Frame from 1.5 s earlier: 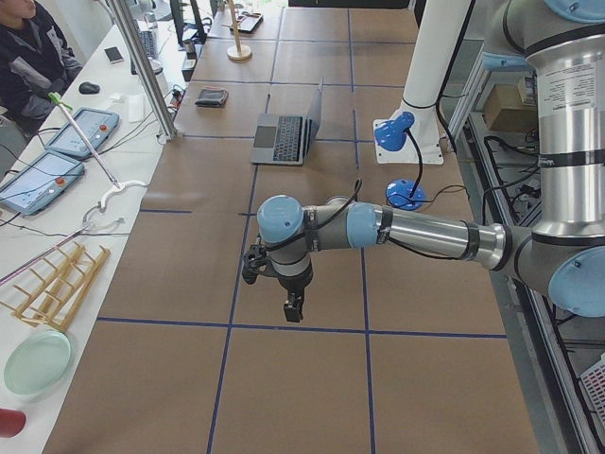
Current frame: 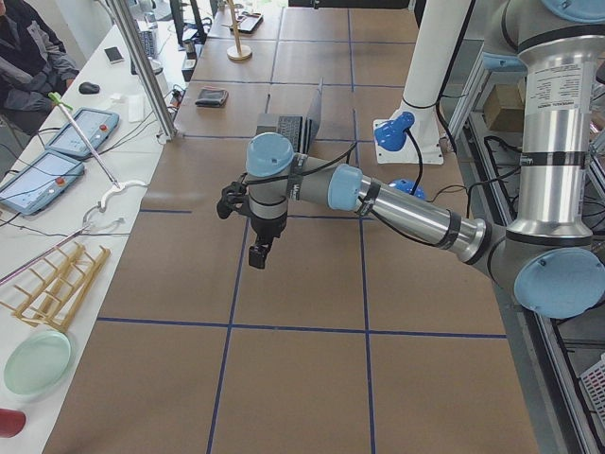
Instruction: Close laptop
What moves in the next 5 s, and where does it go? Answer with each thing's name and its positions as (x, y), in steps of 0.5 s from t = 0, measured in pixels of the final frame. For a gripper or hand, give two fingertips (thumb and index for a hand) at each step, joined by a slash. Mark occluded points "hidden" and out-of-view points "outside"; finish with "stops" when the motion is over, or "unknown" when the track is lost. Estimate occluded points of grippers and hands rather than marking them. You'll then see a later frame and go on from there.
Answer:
robot's left gripper: (262, 261)/(276, 233) (279, 234)/(290, 208) (304, 202)/(312, 177) (314, 182)/(321, 159) (328, 161)/(332, 146) (337, 143)/(337, 142) (332, 134)/(332, 134) (329, 132)/(329, 132) (321, 133)/(321, 133) (315, 131)/(315, 130) (309, 130)/(309, 129)
robot's right gripper: (316, 15)/(313, 11) (320, 38)/(319, 36) (334, 60)/(332, 60) (345, 76)/(343, 77) (344, 88)/(343, 89) (340, 91)/(340, 91) (334, 91)/(334, 91) (327, 88)/(327, 88) (323, 86)/(323, 86) (317, 85)/(317, 85) (309, 83)/(309, 83)

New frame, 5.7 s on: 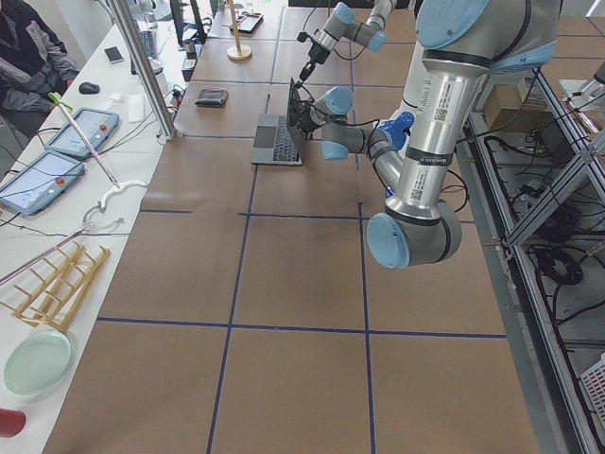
seated person's hand: outside (23, 27)/(31, 36) (18, 22)/(22, 29) (10, 14)/(7, 18) (8, 12)/(2, 15) stops
robot's left gripper: (300, 129)/(300, 129) (289, 136)/(289, 135) (280, 142)/(280, 142) (274, 151)/(274, 151) (270, 155)/(270, 155) (270, 164)/(269, 149) (281, 178)/(281, 159) (275, 218)/(284, 199) (268, 284)/(278, 255) (295, 329)/(300, 295) (299, 338)/(302, 303)
robot's right gripper: (296, 89)/(296, 89) (290, 92)/(290, 92) (284, 96)/(284, 96) (278, 107)/(278, 107) (276, 113)/(276, 113) (279, 112)/(281, 108) (285, 94)/(287, 82) (290, 62)/(287, 51) (299, 25)/(294, 16) (315, 10)/(313, 2) (318, 9)/(317, 1)

